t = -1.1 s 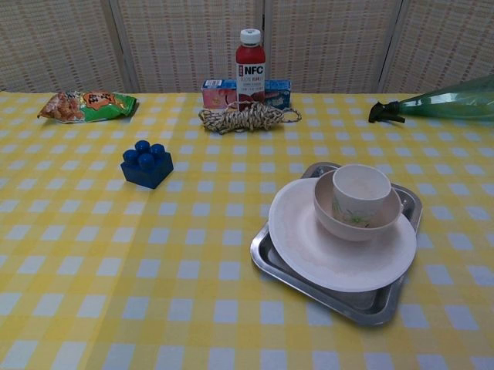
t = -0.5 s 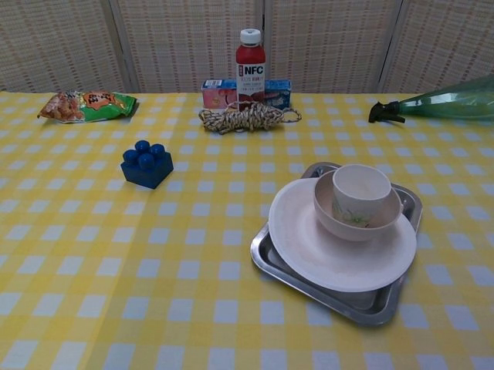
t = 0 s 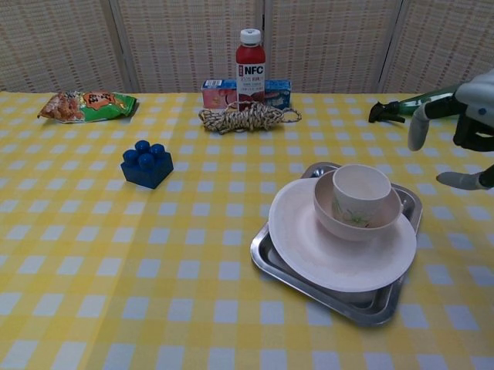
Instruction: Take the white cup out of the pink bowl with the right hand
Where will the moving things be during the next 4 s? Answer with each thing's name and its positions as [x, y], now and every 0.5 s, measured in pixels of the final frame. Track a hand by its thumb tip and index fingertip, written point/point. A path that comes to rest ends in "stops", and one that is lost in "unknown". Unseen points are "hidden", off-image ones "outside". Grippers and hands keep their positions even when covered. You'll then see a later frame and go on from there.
white cup with green leaf print: [360, 195] [360, 195] [359, 195] [360, 185] [396, 165] [448, 192] [478, 242] [478, 262] [474, 260]
right robot hand: [438, 178]/[415, 148] [399, 205]/[380, 181] [380, 210]/[371, 196] [376, 207]/[377, 198] [416, 195]/[422, 186] outside outside [492, 254]/[489, 231] [492, 227]/[482, 183]

